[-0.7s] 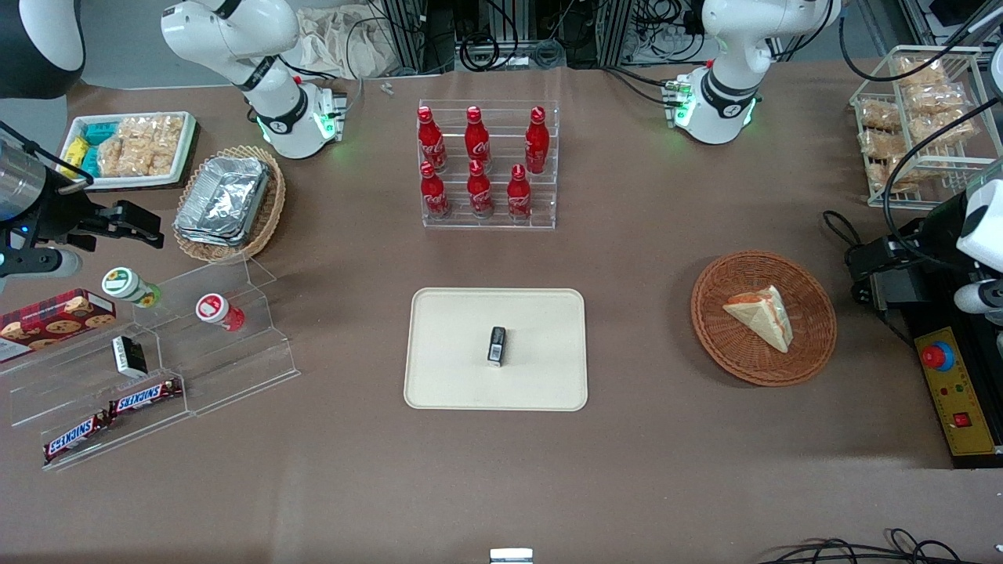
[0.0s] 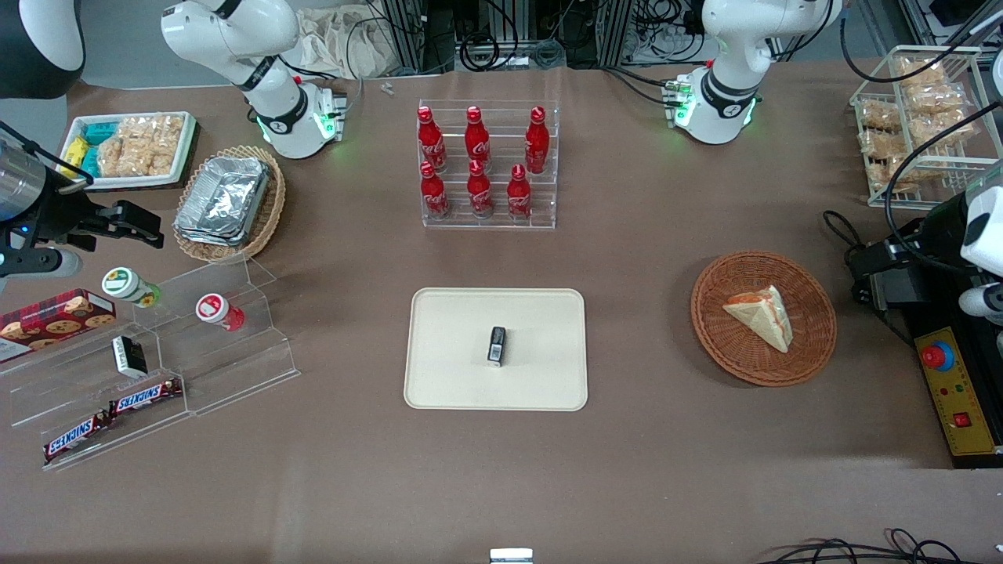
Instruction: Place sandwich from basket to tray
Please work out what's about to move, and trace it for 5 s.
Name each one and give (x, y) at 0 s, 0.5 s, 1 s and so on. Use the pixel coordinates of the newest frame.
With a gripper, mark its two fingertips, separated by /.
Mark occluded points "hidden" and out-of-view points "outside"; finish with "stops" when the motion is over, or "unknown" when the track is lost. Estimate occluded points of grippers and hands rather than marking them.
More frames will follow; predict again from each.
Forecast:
triangular sandwich: (762, 316) (762, 316) (762, 316) (762, 316) (762, 316) (762, 316) (778, 301) (739, 297) (677, 299) hidden hidden
gripper: (857, 285)/(918, 272) (818, 256)/(864, 226) (834, 287)/(875, 255) (786, 311)/(819, 281) (763, 326)/(789, 295) (757, 320)/(771, 303) (787, 295)/(794, 287) (743, 289)/(753, 285) (613, 300)/(623, 300) (568, 333)/(577, 333) (559, 342)/(586, 343)

